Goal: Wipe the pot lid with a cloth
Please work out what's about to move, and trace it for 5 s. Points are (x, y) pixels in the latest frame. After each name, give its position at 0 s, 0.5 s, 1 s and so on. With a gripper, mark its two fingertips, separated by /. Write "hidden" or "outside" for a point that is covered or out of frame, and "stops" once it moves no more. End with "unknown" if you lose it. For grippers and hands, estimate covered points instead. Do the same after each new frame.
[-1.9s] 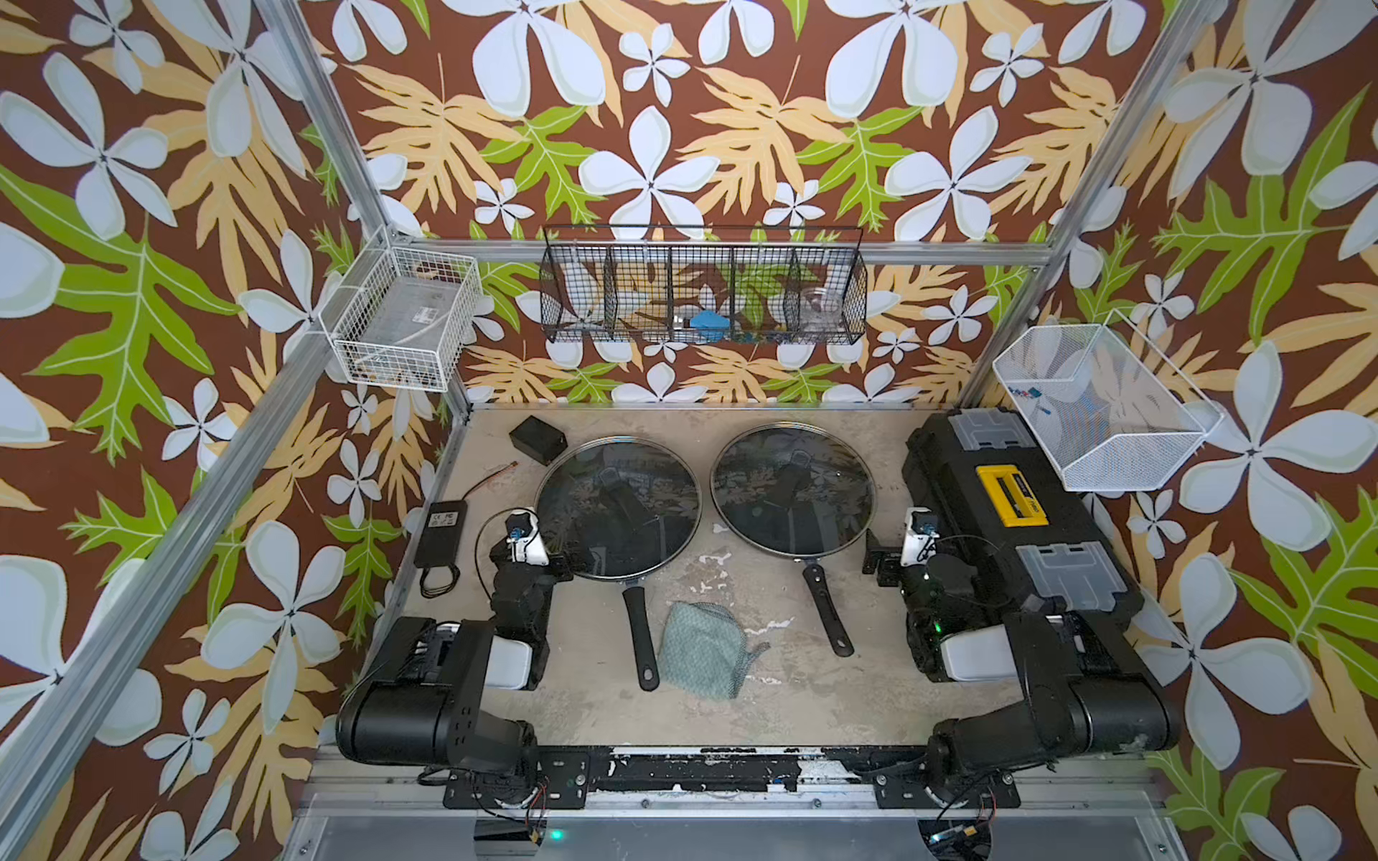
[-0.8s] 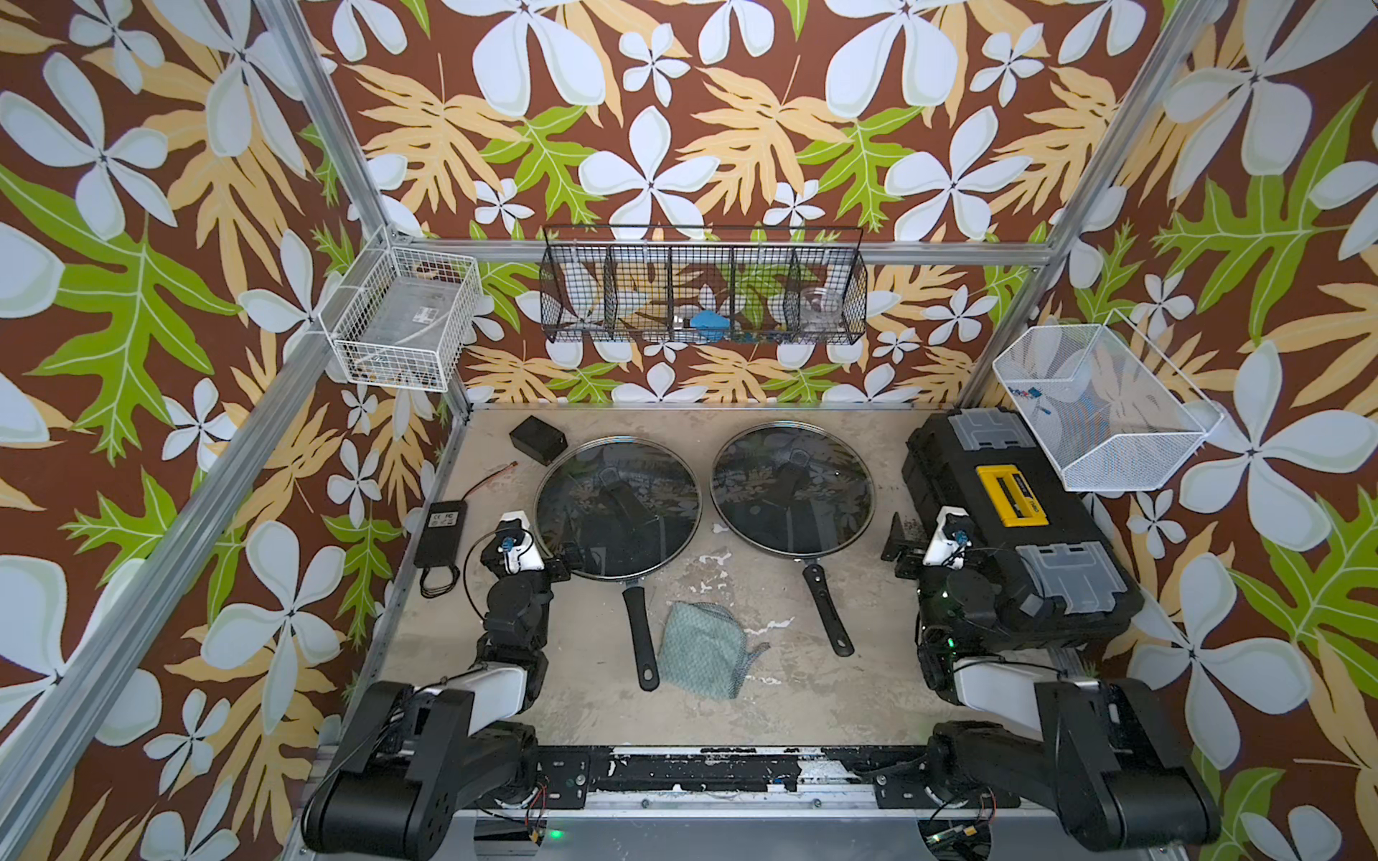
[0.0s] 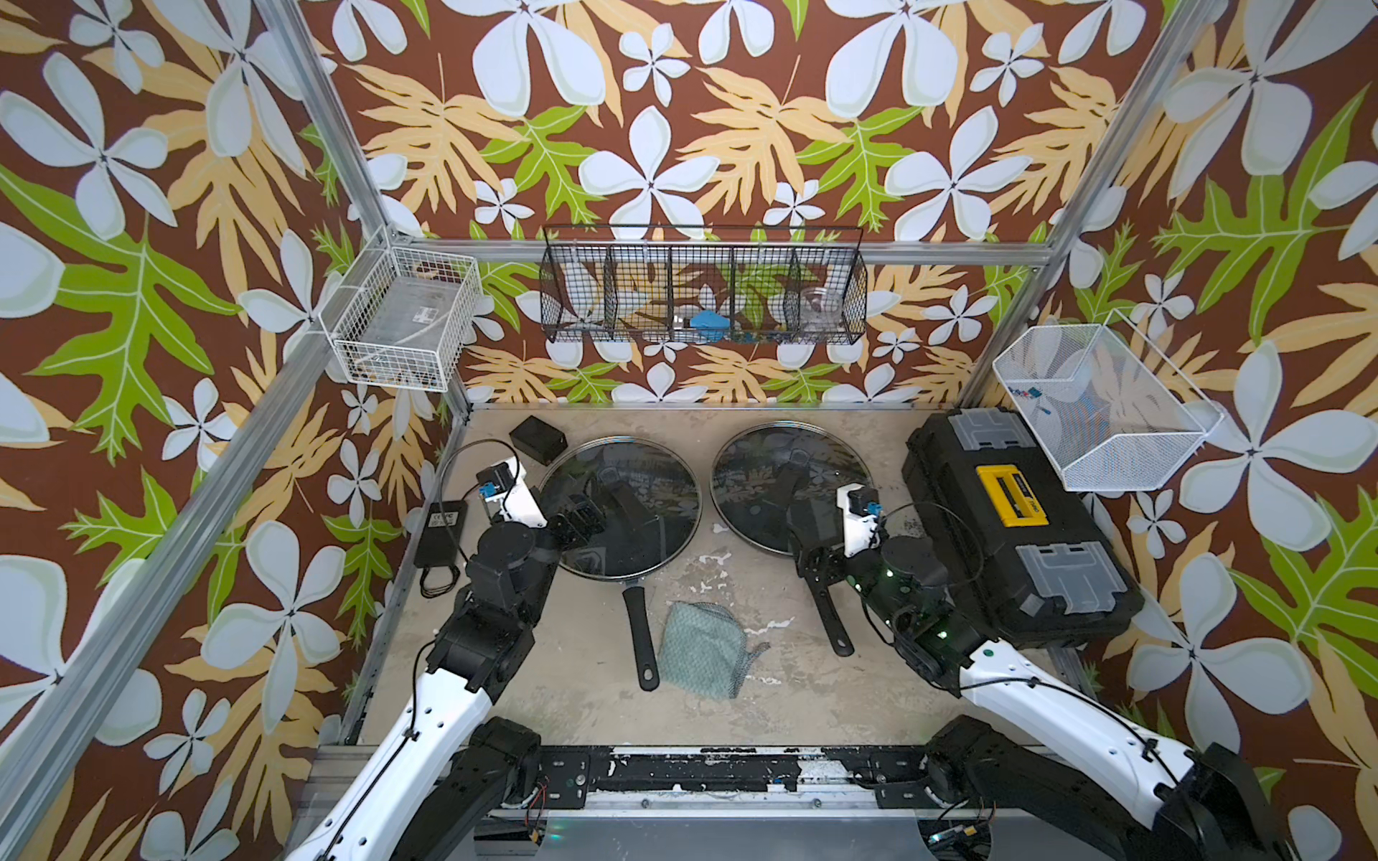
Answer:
light green cloth: (704, 648) (704, 648) (704, 648) (704, 648) (704, 648) (704, 645) (709, 635) (728, 609) (740, 594) stops
left gripper: (590, 502)/(603, 527) (609, 540)/(609, 568) (608, 549)/(608, 579) (602, 551)/(602, 583) (601, 551)/(601, 583) (601, 551)/(601, 583) (602, 537)/(603, 568) (603, 499)/(608, 526) (604, 490)/(621, 500) (607, 495)/(633, 491) (607, 502)/(633, 497)
right gripper: (792, 536)/(803, 575) (708, 637)/(738, 672) (689, 651)/(721, 690) (683, 651)/(720, 688) (684, 655)/(720, 688) (690, 654)/(716, 680) (706, 638)/(721, 658) (733, 611)/(742, 622) (746, 596)/(754, 605) stops

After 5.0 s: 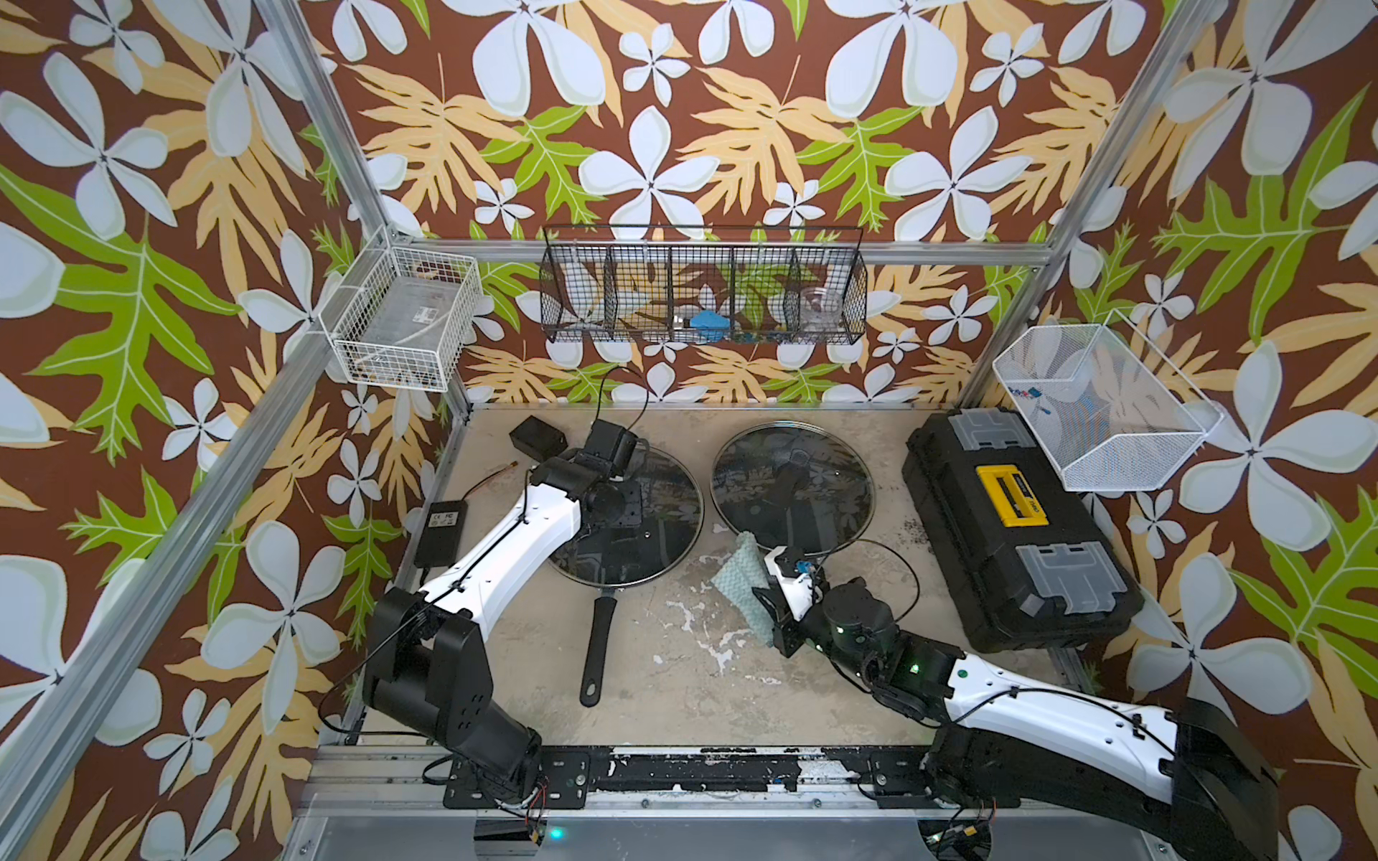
glass pot lid: (622, 514) (622, 519) (622, 519) (622, 519) (622, 519) (622, 520) (621, 517) (620, 493) (675, 478) (705, 465) (708, 461)
light green cloth: (745, 588) (748, 585) (749, 581) (749, 581) (749, 581) (751, 580) (751, 578) (758, 566) (772, 531) (760, 492) (738, 461)
left gripper: (607, 502)/(633, 497) (605, 498)/(635, 496) (605, 502)/(641, 500) (603, 502)/(635, 501) (601, 500)/(631, 500) (601, 504)/(628, 504) (602, 498)/(625, 498) (609, 472)/(621, 482) (653, 455)/(655, 471) (680, 450)/(680, 466) (687, 450)/(687, 463)
right gripper: (751, 590)/(758, 598) (754, 587)/(761, 595) (756, 583)/(762, 592) (756, 582)/(762, 590) (756, 581)/(762, 590) (757, 580)/(764, 588) (758, 579)/(764, 588) (764, 566)/(769, 576) (775, 531)/(776, 542) (760, 492)/(758, 501) (734, 456)/(730, 467)

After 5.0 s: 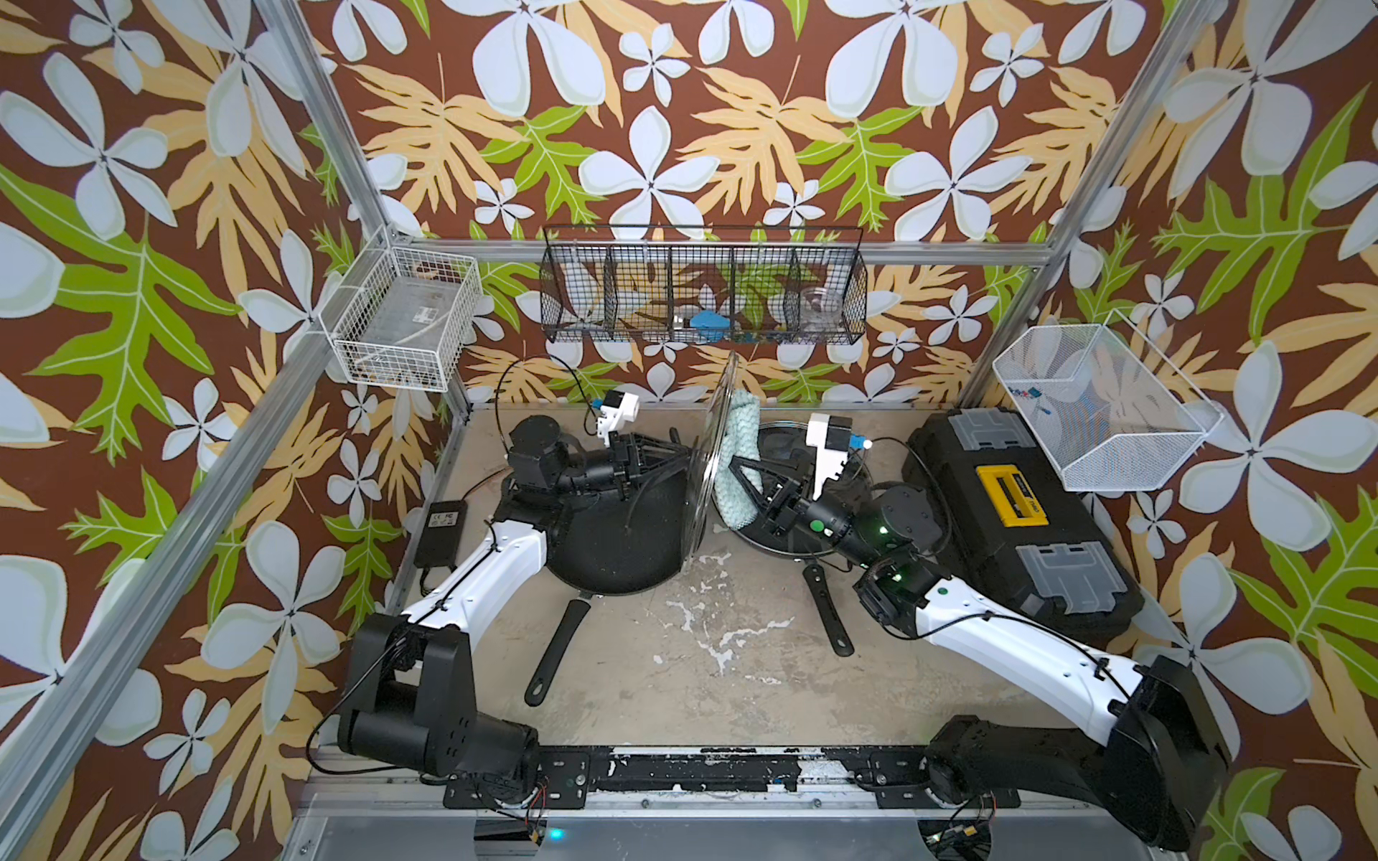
glass pot lid: (708, 461) (704, 456) (700, 451) (702, 447) (700, 443) stops
light green cloth: (738, 461) (726, 415) (712, 410) (716, 387) (730, 430) (707, 456) (726, 377) (717, 446) (704, 449) (718, 427) (716, 458)
right gripper: (734, 456)/(730, 467) (721, 409)/(717, 420) (710, 409)/(706, 420) (717, 386)/(711, 397) (728, 426)/(724, 435) (703, 458)/(700, 467) (725, 376)/(721, 386) (717, 443)/(713, 453) (704, 451)/(699, 459) (716, 424)/(712, 433) (714, 455)/(711, 463)

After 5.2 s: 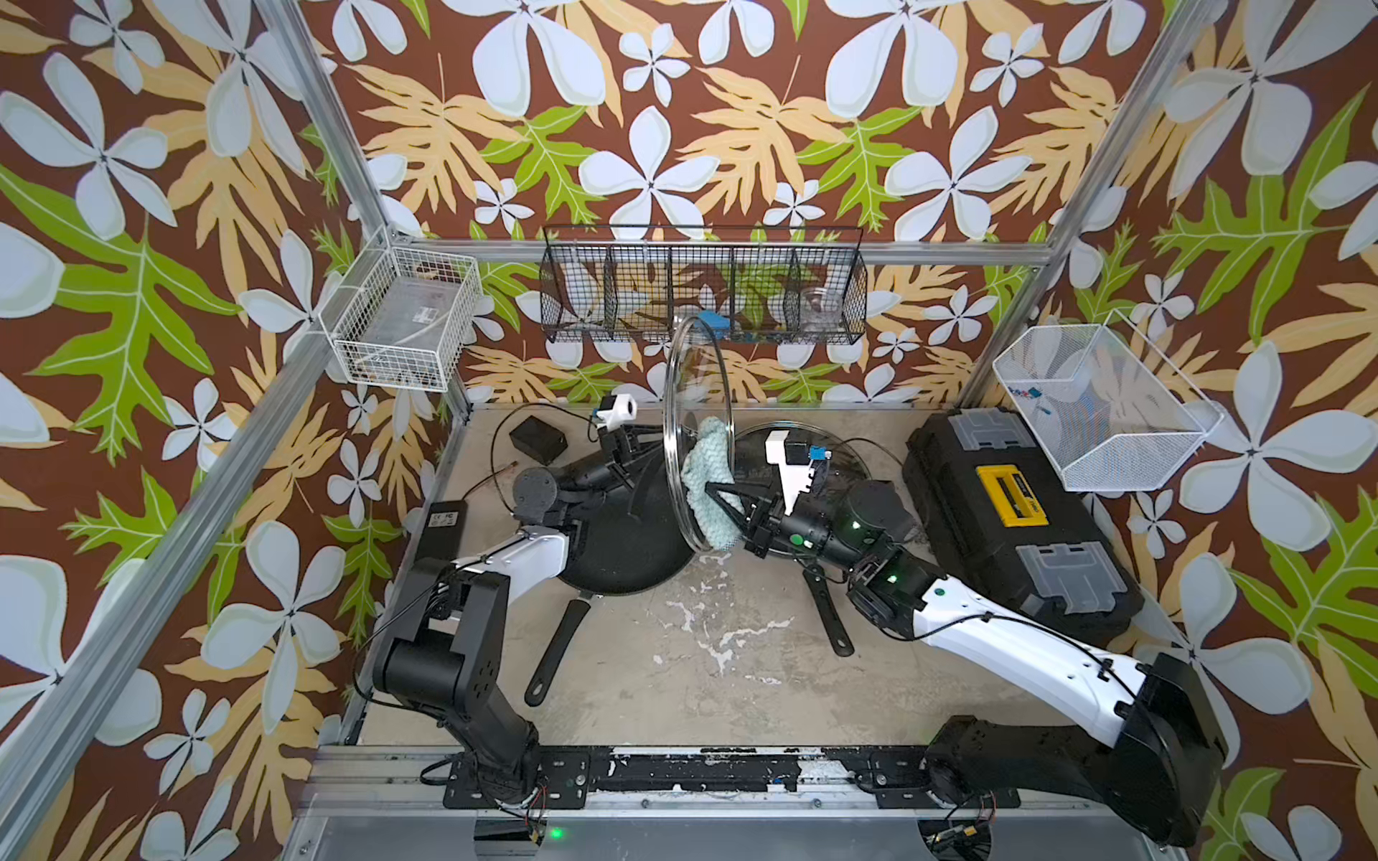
light green cloth: (710, 484) (708, 508) (719, 418) (700, 409) (700, 489) (716, 455) (709, 399) (710, 486) (722, 450) (706, 383) (706, 508)
right gripper: (708, 482)/(706, 491) (715, 510)/(710, 521) (721, 413)/(717, 422) (698, 413)/(693, 422) (704, 493)/(698, 503) (716, 454)/(712, 463) (709, 397)/(704, 408) (714, 488)/(708, 497) (724, 446)/(720, 456) (706, 383)/(702, 392) (710, 510)/(706, 521)

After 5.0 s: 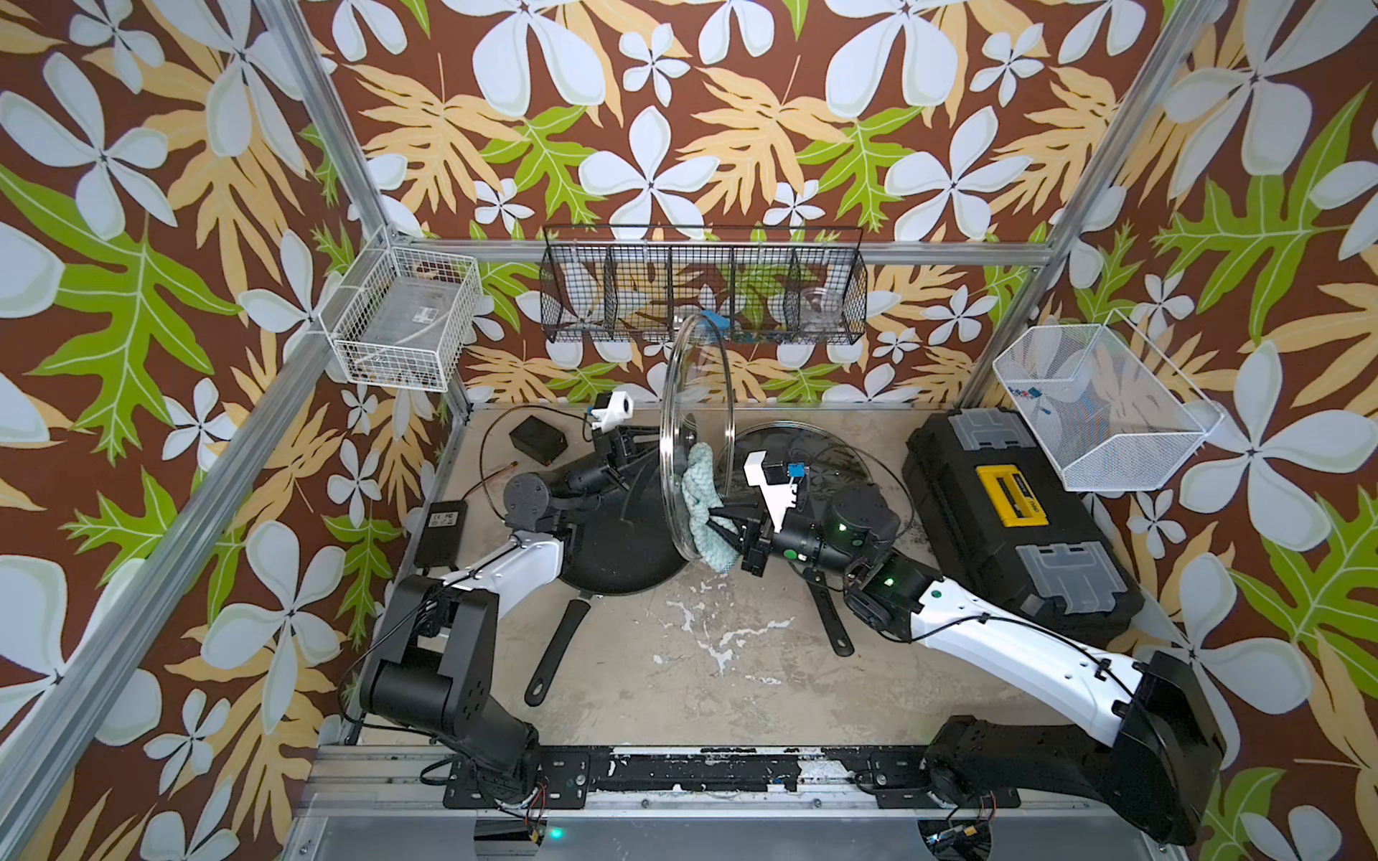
light green cloth: (706, 508) (719, 433) (700, 434) (695, 377) (708, 366) (694, 439) (701, 413) (719, 387) (717, 440) (715, 493) (734, 433)
right gripper: (710, 510)/(706, 521) (719, 428)/(715, 437) (702, 435)/(697, 444) (702, 381)/(695, 392) (708, 366)/(704, 377) (699, 441)/(695, 456) (709, 415)/(704, 429) (725, 387)/(721, 398) (723, 440)/(718, 451) (721, 493)/(715, 504) (734, 428)/(730, 437)

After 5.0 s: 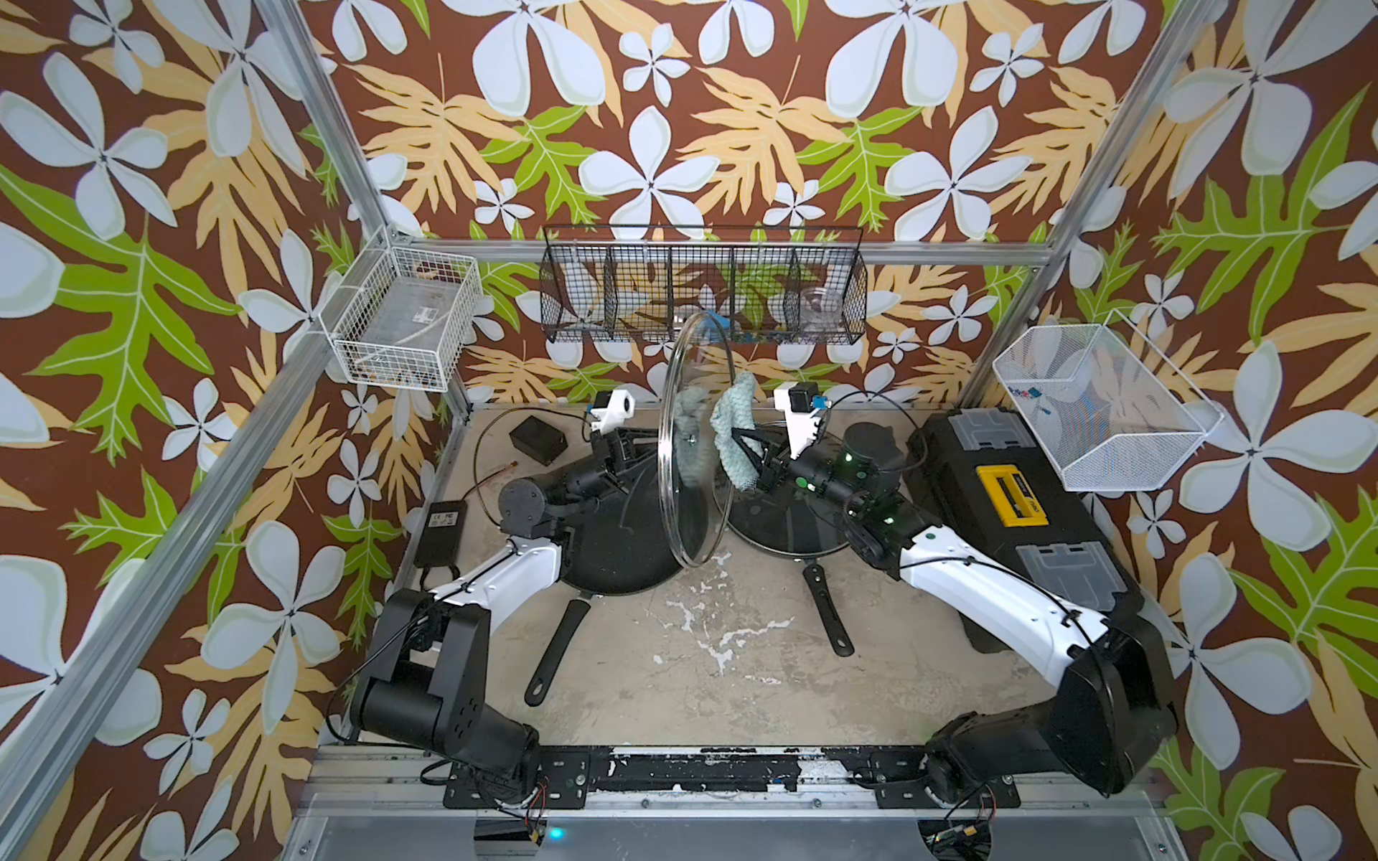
glass pot lid: (700, 439) (708, 420) (682, 440) (655, 459) (641, 466) (646, 452) (642, 450) (642, 467) (641, 452) (640, 438) (640, 452)
light green cloth: (734, 433) (807, 443) (765, 448) (723, 452) (685, 468) (655, 504) (655, 499) (689, 420) (668, 483) (649, 498) (670, 448)
left gripper: (672, 433)/(672, 446) (678, 413)/(678, 428) (663, 434)/(667, 447) (647, 455)/(655, 466) (637, 463)/(648, 473) (635, 452)/(648, 461) (631, 448)/(644, 456) (642, 467)/(652, 480) (633, 450)/(645, 461) (624, 438)/(637, 447) (631, 452)/(644, 463)
right gripper: (734, 428)/(730, 437) (807, 443)/(803, 452) (765, 447)/(760, 455) (723, 450)/(717, 459) (686, 466)/(680, 475) (657, 502)/(650, 510) (657, 497)/(650, 506) (691, 420)/(685, 428) (671, 482)/(665, 491) (650, 496)/(644, 505) (676, 448)/(670, 456)

